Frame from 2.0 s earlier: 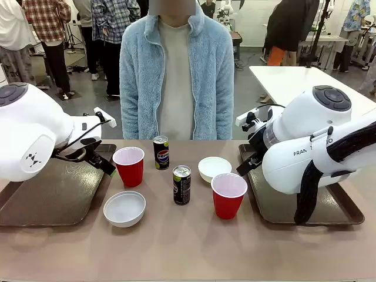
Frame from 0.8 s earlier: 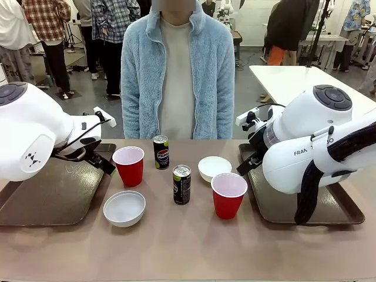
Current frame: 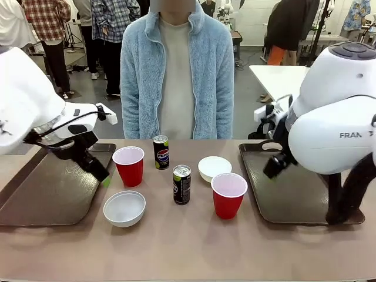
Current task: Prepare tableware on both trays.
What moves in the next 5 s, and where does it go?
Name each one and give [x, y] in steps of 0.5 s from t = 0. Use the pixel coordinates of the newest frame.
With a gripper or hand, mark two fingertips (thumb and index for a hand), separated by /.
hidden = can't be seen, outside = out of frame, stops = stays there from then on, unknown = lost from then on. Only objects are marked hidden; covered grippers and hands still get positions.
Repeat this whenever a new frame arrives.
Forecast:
red plastic cup: [229, 196] [229, 196] [229, 196] [229, 196] [229, 196] [229, 196] [229, 196] [229, 196] [206, 119] [201, 88] [260, 126]
hand on the right: outside outside outside outside outside [213, 141]/[219, 147] [216, 165]/[232, 173] [220, 188]/[246, 200] [201, 117]/[211, 132] [201, 86]/[203, 101] [247, 123]/[268, 132]
robot's left gripper: [106, 186]/[89, 171] [87, 202]/[69, 187] [86, 193]/[69, 184] [23, 148]/[22, 160] outside outside outside outside [29, 145]/[13, 150] [86, 186]/[62, 176] [111, 210]/[84, 199]
robot's right gripper: [295, 166]/[272, 181] [306, 205]/[282, 222] [308, 199]/[284, 207] [346, 196]/[344, 184] [360, 207]/[365, 191] [367, 207]/[368, 191] stops

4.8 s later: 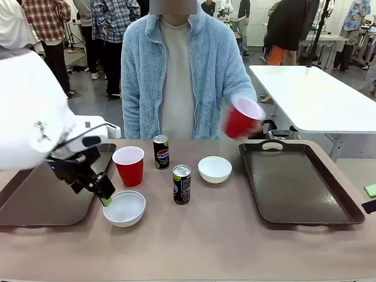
red plastic cup: [243, 117] [285, 141] [301, 150] stops
red plastic cup: [129, 166] [129, 166] [129, 166] [129, 166] [129, 166] [129, 166] [129, 166] [119, 158] [109, 150] [84, 149] [56, 159]
white bowl: [125, 209] [125, 209] [125, 209] [125, 209] [125, 209] [125, 209] [125, 209] [110, 196] [96, 184] [81, 173] [64, 174]
hand on the left: outside outside outside outside outside outside [130, 140]/[119, 146] [127, 141]/[108, 147] [123, 143]/[97, 148] [101, 146]/[74, 149] [73, 157]/[51, 155]
hand on the right: [233, 112]/[254, 126] [267, 139]/[290, 142] outside outside outside outside outside outside outside outside outside
robot's left gripper: [106, 201]/[80, 189] [110, 217]/[83, 207] [112, 213]/[86, 202] [119, 208]/[92, 198] [127, 201]/[101, 193] [125, 205]/[109, 200] [124, 204]/[113, 201] [119, 202]/[117, 201] [101, 198]/[99, 197] [57, 164]/[56, 163] [50, 173]/[49, 173]

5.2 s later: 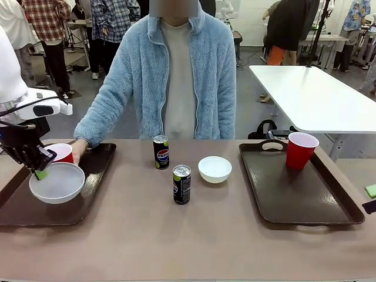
white bowl: [57, 183] [56, 183] [53, 183] [50, 185] [50, 190] [51, 195] [52, 199] stops
black Pepsi can: [161, 152] [161, 152] [161, 152] [161, 152] [161, 152] [161, 152] [161, 152] [161, 152] [161, 152] [161, 152] [167, 139]
hand on the left: [76, 164]/[53, 159] [55, 119]/[60, 125] outside outside outside outside outside outside outside outside outside
hand on the right: outside outside outside outside outside outside outside [215, 118]/[214, 125] [174, 127]/[179, 138] [167, 143]/[157, 153] [173, 133]/[162, 144]
robot's left gripper: [42, 177]/[40, 176] [41, 177]/[39, 177] [39, 179]/[38, 178] [33, 182]/[32, 182] [41, 190]/[40, 190] [49, 194]/[28, 192] [41, 185]/[19, 180] [38, 168]/[8, 160] [37, 170]/[8, 162] [30, 138]/[6, 144] outside
robot's right gripper: [367, 209]/[369, 192] [367, 209]/[369, 192] [367, 209]/[369, 192] [367, 209]/[369, 192] [367, 209]/[369, 192] [367, 209]/[369, 192] [367, 209]/[369, 192] [367, 209]/[369, 192] [367, 209]/[369, 192] [367, 206]/[368, 190] [337, 175]/[322, 163]

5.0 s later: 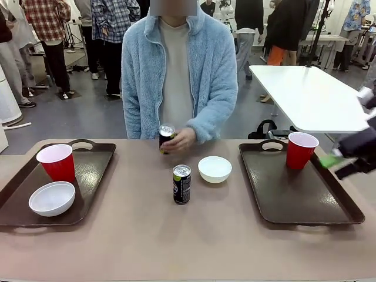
black Pepsi can: [167, 139] [179, 71] [184, 72] [260, 134] [267, 148] [273, 162] stops
hand on the left: outside outside outside outside outside outside outside outside outside [158, 141]/[153, 149] [190, 171]/[176, 187]
hand on the right: [173, 133]/[162, 144] [183, 69]/[170, 79] [189, 69]/[177, 78] [251, 130]/[267, 130] [254, 129]/[265, 129] [257, 127]/[263, 128] outside outside outside outside outside
robot's right gripper: [337, 175]/[322, 163] [276, 166]/[253, 159] [269, 163]/[247, 156] [273, 169]/[247, 168] [350, 186]/[313, 199] [326, 184]/[293, 191] [276, 162]/[247, 166] [257, 155]/[230, 158] [252, 157]/[226, 159] [241, 159]/[221, 160] [234, 167]/[223, 167]

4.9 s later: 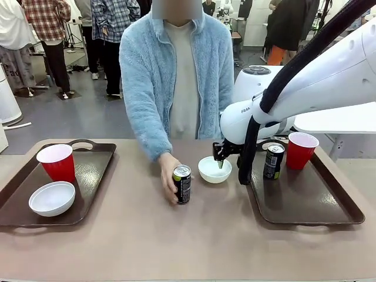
white bowl: [214, 169] [213, 169] [210, 163] [221, 160] [241, 184] [247, 182] [290, 172] [310, 185] [304, 196] stops
black Pepsi can: [182, 184] [181, 160] [166, 96] [151, 86] [95, 122] [82, 149] stops
hand on the left: [192, 176]/[176, 191] [184, 152]/[177, 169] [169, 96]/[169, 104] [155, 85]/[151, 92] [106, 118]/[86, 120] [92, 150]/[70, 146] [79, 130]/[70, 131] outside outside outside outside
robot's right gripper: [238, 166]/[221, 166] [230, 167]/[226, 167] [228, 164]/[227, 164] [236, 149]/[236, 149] [262, 179]/[261, 179] [267, 177]/[266, 177] [318, 166]/[317, 166] [329, 185]/[328, 185] [335, 193]/[311, 192] [339, 167]/[315, 166] [353, 155]/[320, 154]

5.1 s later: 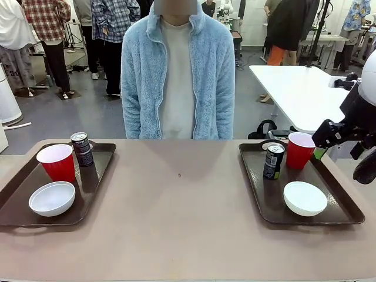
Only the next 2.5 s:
robot's right gripper: [353, 156]/[319, 155] [352, 157]/[318, 156] [352, 157]/[318, 156] [345, 160]/[314, 154] [364, 168]/[359, 140] outside

